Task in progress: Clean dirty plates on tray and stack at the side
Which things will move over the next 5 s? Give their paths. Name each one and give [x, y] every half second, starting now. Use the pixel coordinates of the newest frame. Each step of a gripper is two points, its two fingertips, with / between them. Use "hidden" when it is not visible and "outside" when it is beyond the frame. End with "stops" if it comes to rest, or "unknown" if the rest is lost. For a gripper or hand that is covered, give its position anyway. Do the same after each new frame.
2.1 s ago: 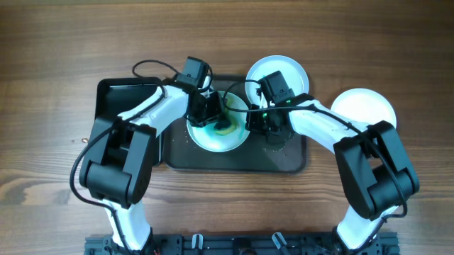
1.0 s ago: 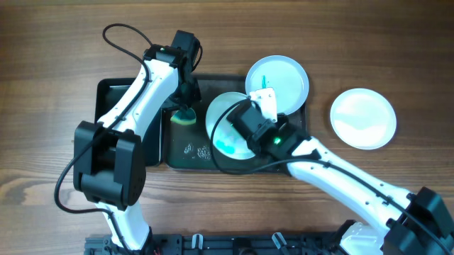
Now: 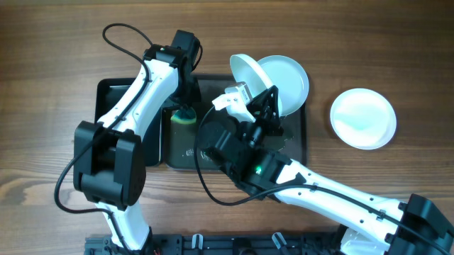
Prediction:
green and yellow sponge: [184, 116] [183, 117] [183, 118] [183, 117] [183, 116] [184, 116] [184, 115] [185, 114] [187, 112] [203, 113] [219, 120]
white plate: [255, 84] [299, 86] [342, 101] [367, 115] [366, 116] stops
pale blue plate: [277, 86] [277, 86] [277, 86] [276, 87] [272, 90] [268, 92] [251, 109] [246, 112] [239, 110] [230, 109] [227, 110]
robot's left gripper: [183, 105]/[183, 105] [182, 107]/[182, 107] [182, 107]/[182, 107] [182, 107]/[182, 107] [182, 107]/[183, 107] [183, 105]/[183, 105] [183, 105]/[183, 105] [183, 105]/[183, 105] [186, 103]/[186, 102] [205, 99]/[206, 99] [221, 114]/[222, 114]
robot's right gripper: [275, 88]/[275, 88] [303, 99]/[303, 99] [405, 121]/[405, 121] [381, 121]/[395, 135] [315, 87]/[326, 92] [295, 104]/[299, 107] [273, 128]/[277, 129] [270, 106]/[282, 104] [267, 108]/[268, 108] [256, 115]/[257, 115] [255, 116]/[256, 116]

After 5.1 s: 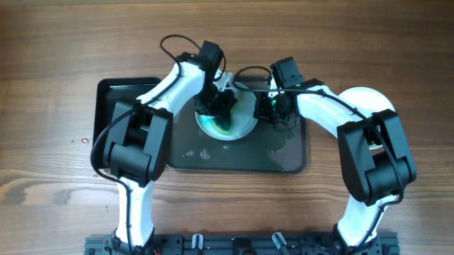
green and yellow sponge: [222, 122] [229, 120] [237, 118] [232, 117] [219, 117] [206, 118] [200, 109] [195, 98] [191, 86] stops
pale blue plate: [227, 110] [226, 109] [226, 108] [225, 109] [224, 111] [223, 113] [233, 107] [246, 100] [258, 92] [272, 93] [254, 101]
robot's left gripper: [229, 117]/[229, 117] [209, 111]/[209, 111] [241, 114]/[241, 114] [205, 104]/[205, 104] [247, 121]/[247, 121] [202, 105]/[202, 105] [220, 123]/[220, 123] [190, 83]/[190, 83] stops
robot's right gripper: [255, 116]/[256, 116] [253, 117]/[254, 117] [253, 118]/[254, 118] [253, 117]/[253, 117] [253, 118]/[253, 118] [252, 117]/[253, 117] [251, 119]/[251, 119] [263, 121]/[264, 121] [291, 96]/[291, 96] [299, 90]/[299, 90] [271, 109]/[271, 109]

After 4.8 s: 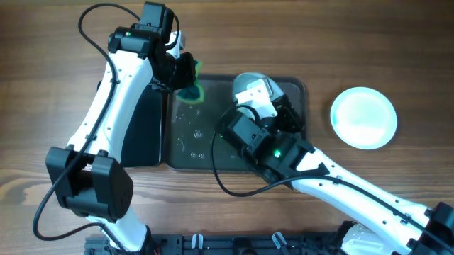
green and yellow sponge: [191, 86] [190, 87] [190, 87] [180, 94] [145, 114] [128, 131] stops
pale blue plate: [262, 97] [243, 108] [332, 112] [366, 115] stops
robot's left gripper: [190, 83]/[190, 82] [190, 84]/[190, 84] [190, 84]/[190, 84] [189, 84]/[189, 84] [133, 100]/[133, 100] [122, 132]/[139, 129] [96, 105]/[133, 93] stops
robot's right gripper: [284, 98]/[285, 98] [281, 106]/[281, 106] [390, 126]/[390, 126] [382, 120]/[397, 135] [320, 100]/[344, 108] [315, 101]/[343, 109] [324, 86]/[359, 93] [359, 112]/[407, 113] [349, 96]/[396, 92] [317, 131]/[355, 122] [313, 135]/[349, 127]

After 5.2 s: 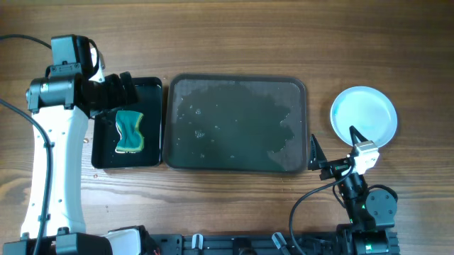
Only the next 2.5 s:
robot's left gripper: [95, 105]/[133, 92] [94, 102]/[131, 89] [98, 101]/[139, 93] [111, 129]/[148, 125] [116, 138]/[151, 133] [116, 138]/[151, 133]

